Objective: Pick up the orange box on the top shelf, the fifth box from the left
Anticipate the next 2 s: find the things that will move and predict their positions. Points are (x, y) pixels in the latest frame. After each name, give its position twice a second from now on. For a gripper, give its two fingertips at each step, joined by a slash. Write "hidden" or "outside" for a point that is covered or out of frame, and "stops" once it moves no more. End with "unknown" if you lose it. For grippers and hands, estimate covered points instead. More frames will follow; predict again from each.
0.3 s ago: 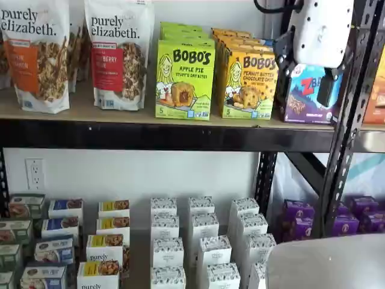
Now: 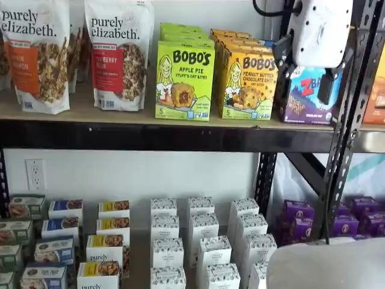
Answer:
white robot gripper with black fingers: (279, 101)/(324, 104) (277, 99)/(319, 102) (264, 92)/(301, 93) (254, 75)/(289, 78) (248, 66)/(282, 69)

